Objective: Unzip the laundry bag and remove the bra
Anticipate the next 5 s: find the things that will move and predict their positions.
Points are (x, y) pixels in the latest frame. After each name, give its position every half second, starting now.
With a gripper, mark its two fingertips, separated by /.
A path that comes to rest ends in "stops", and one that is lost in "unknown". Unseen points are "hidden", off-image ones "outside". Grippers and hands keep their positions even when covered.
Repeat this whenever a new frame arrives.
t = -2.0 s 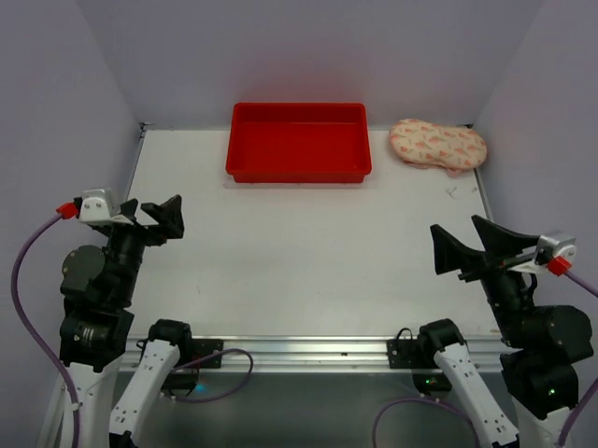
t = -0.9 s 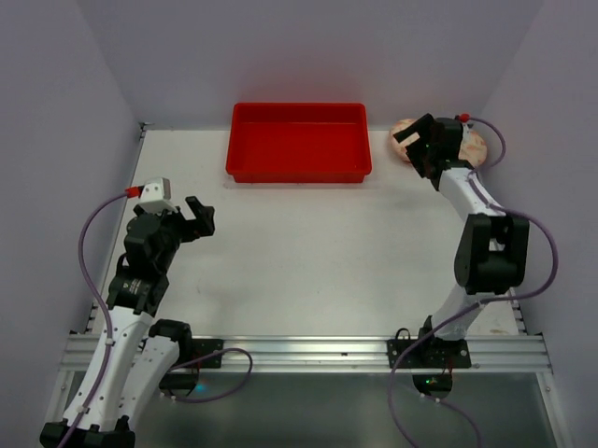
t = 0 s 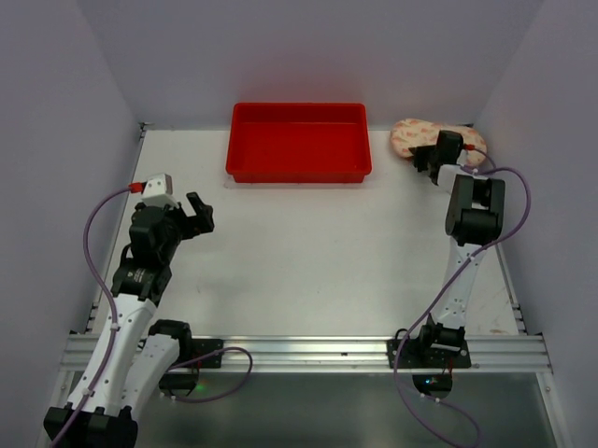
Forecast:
floral mesh laundry bag: (438, 145) (441, 147) (408, 154) (335, 224) (289, 267) (288, 267) (294, 273) (295, 275) (302, 270) (312, 258) (302, 245)
robot's left gripper: (178, 213)/(210, 207) (177, 212)/(210, 207) (200, 217)/(229, 216) (216, 229)/(242, 228) (257, 228)/(281, 230) (263, 212)/(290, 214) (240, 253)/(267, 250) (228, 237)/(255, 230) (265, 286)/(286, 278) (272, 249)/(290, 237) (274, 271)/(293, 262)
robot's right gripper: (411, 148)/(411, 150) (419, 149)/(419, 149) (371, 198)/(371, 198) (313, 286)/(326, 287) (322, 274)/(346, 274) (308, 298)/(329, 299) (319, 269)/(336, 273) (322, 229)/(347, 229) (325, 269)/(347, 264) (314, 275)/(336, 273) (300, 256)/(321, 254)

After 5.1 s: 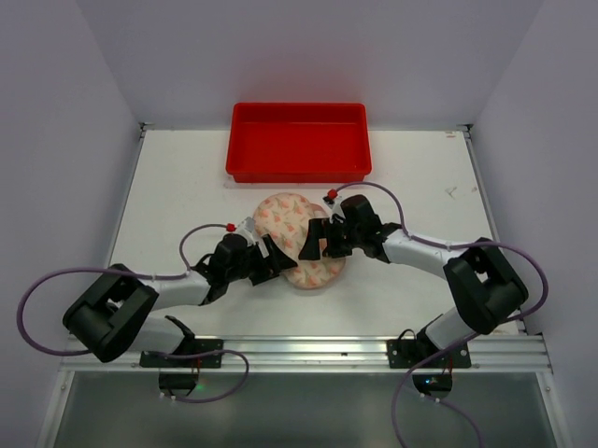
floral mesh laundry bag: (300, 241) (304, 238) (309, 227) (306, 226) (306, 225) (305, 226) (304, 233) (300, 234) (290, 235) (286, 237) (299, 238)
robot's left gripper: (280, 273)/(297, 264) (303, 262)/(303, 262) (311, 248)/(311, 248) (307, 246)/(307, 246) (307, 244)/(307, 244) (307, 243)/(307, 243) (300, 250)/(300, 250) (285, 253)/(286, 253) (246, 259)/(265, 245) (258, 265)/(259, 265) (266, 263)/(266, 263)
robot's right gripper: (300, 256)/(321, 253) (314, 256)/(335, 249) (309, 285)/(321, 278) (309, 270)/(322, 264) (305, 261)/(314, 256) (310, 256)/(310, 256) (326, 266)/(326, 266) (321, 280)/(321, 280) (273, 280)/(273, 280) (267, 282)/(267, 282) (323, 275)/(323, 275)

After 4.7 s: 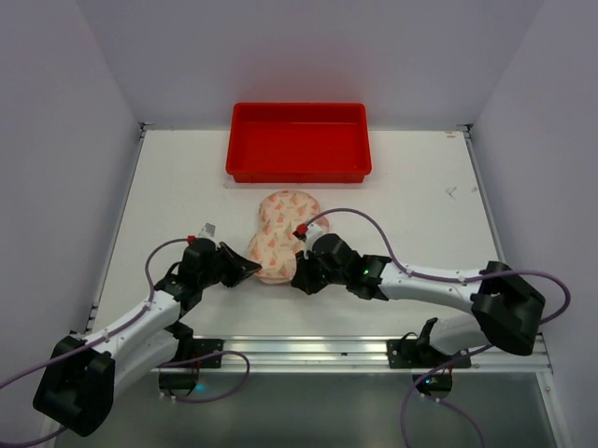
floral mesh laundry bag: (285, 237) (310, 239) (313, 276) (315, 278) (307, 259) (300, 244) (291, 242) (285, 242) (293, 233) (296, 236) (296, 239)
robot's left gripper: (259, 266)/(259, 266) (267, 242)/(274, 239) (239, 252)/(260, 238) (260, 262)/(266, 256) (262, 250)/(262, 250) (251, 225)/(267, 216) (243, 265)/(261, 250) (267, 257)/(267, 257) (266, 250)/(266, 250) (243, 236)/(264, 226) (236, 260)/(254, 247)
robot's right gripper: (293, 282)/(293, 282) (305, 283)/(305, 283) (262, 270)/(262, 270) (264, 271)/(264, 271) (296, 278)/(296, 278) (308, 283)/(308, 283) (260, 272)/(260, 272) (264, 275)/(264, 275) (315, 279)/(315, 279) (273, 288)/(273, 288) (261, 284)/(261, 284)

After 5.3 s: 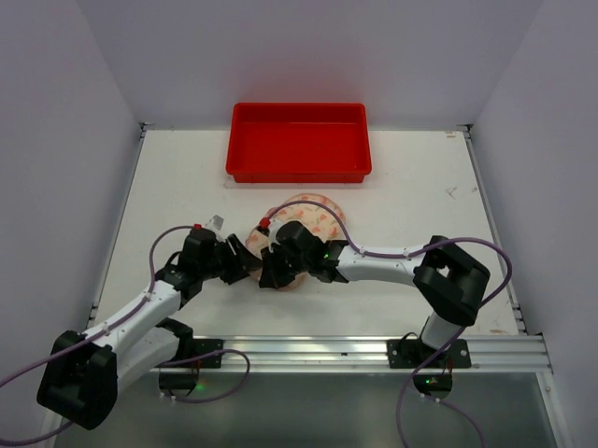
floral mesh laundry bag: (296, 239) (297, 239) (293, 247) (292, 248) (293, 248) (293, 248) (301, 251) (318, 265) stops
robot's left gripper: (255, 270)/(264, 264) (263, 266)/(263, 266) (262, 284)/(270, 280) (238, 235)/(260, 231) (265, 234)/(277, 233) (275, 230)/(275, 230) (338, 230)/(345, 232) (359, 241)/(385, 251) (299, 241)/(322, 245) (301, 245)/(314, 248) (300, 249)/(312, 253)
robot's right gripper: (260, 284)/(260, 284) (303, 288)/(303, 288) (320, 287)/(329, 285) (328, 271)/(357, 266) (337, 262)/(364, 257) (337, 264)/(364, 259) (356, 255)/(383, 252) (391, 248)/(416, 248) (351, 260)/(380, 261) (340, 270)/(368, 274) (338, 269)/(365, 274)

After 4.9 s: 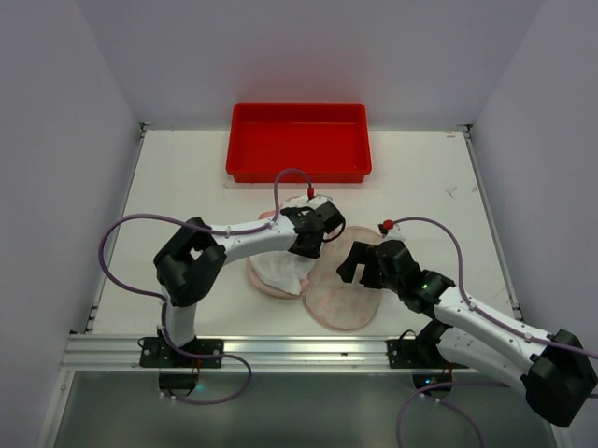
white bra: (291, 246) (289, 246) (290, 236) (301, 191) (275, 143) (287, 148) (296, 152) stops
pink bra: (298, 249) (298, 249) (297, 248) (300, 247) (298, 248) (298, 248) (298, 248) (298, 248) (298, 248) (296, 248) (283, 212)
robot's left gripper: (301, 250)/(310, 252) (301, 247)/(308, 249) (302, 234)/(302, 234) (300, 159)/(300, 159) (270, 97)/(270, 97) (290, 91)/(290, 91) (294, 130)/(307, 144) (271, 120)/(303, 131) (290, 228)/(321, 241) (294, 244)/(308, 251) (298, 220)/(299, 221)
robot's right gripper: (338, 269)/(365, 274) (335, 270)/(361, 274) (337, 268)/(361, 272) (339, 266)/(363, 269) (338, 263)/(362, 265) (333, 260)/(359, 260) (328, 262)/(353, 259) (336, 255)/(362, 255) (345, 257)/(371, 262) (349, 262)/(374, 267) (351, 261)/(375, 266)

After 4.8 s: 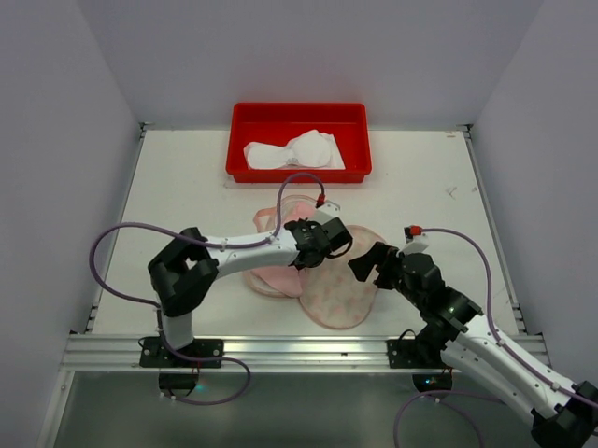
floral mesh laundry bag: (315, 262) (315, 262) (315, 262) (315, 262) (315, 262) (313, 260) (322, 254) (330, 250) (331, 249) (329, 249) (315, 250)
pink bra: (292, 249) (273, 171) (280, 145) (297, 140) (291, 145) stops
robot's left gripper: (298, 245)/(299, 245) (276, 158)/(276, 158) (297, 73)/(297, 73) (292, 112)/(293, 112) (258, 116)/(285, 131) (247, 202)/(277, 206) (261, 277)/(280, 279) (263, 266)/(290, 268) (257, 253)/(286, 256) (253, 252)/(282, 256) (246, 250)/(276, 253)
robot's right gripper: (350, 262)/(374, 267) (351, 261)/(376, 267) (350, 261)/(376, 266) (345, 261)/(371, 265) (339, 268)/(365, 272) (328, 270)/(354, 278) (338, 239)/(359, 254) (370, 219)/(395, 234) (379, 226)/(402, 240) (368, 229)/(391, 243) (357, 236)/(372, 243)

